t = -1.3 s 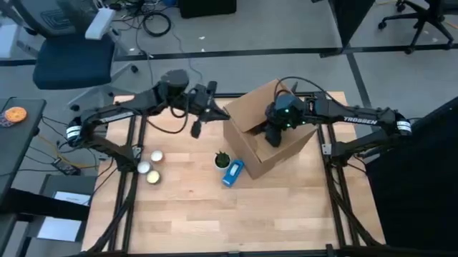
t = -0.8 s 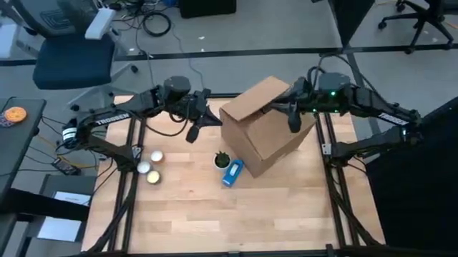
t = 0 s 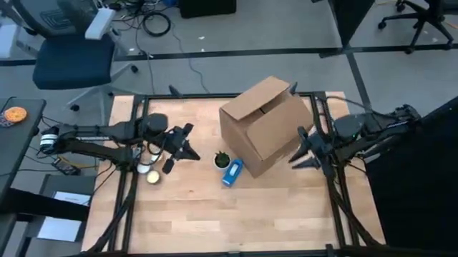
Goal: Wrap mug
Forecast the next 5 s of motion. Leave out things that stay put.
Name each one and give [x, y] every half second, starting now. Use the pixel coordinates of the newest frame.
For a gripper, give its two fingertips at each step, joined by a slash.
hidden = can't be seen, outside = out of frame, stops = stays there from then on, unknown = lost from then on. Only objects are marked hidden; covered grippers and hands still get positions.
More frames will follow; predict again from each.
cardboard box: [265, 126] [264, 125] [255, 114] stops
left gripper: [200, 159]/[200, 158] [201, 151]/[201, 148] [199, 151]/[199, 148] [191, 142]/[191, 139] [184, 135]/[184, 133] [185, 140]/[185, 138] stops
right gripper: [288, 162]/[292, 168] [285, 160]/[286, 163] [273, 137]/[273, 139] [281, 140]/[281, 142] [287, 143]/[287, 146] [285, 146]/[285, 149] stops

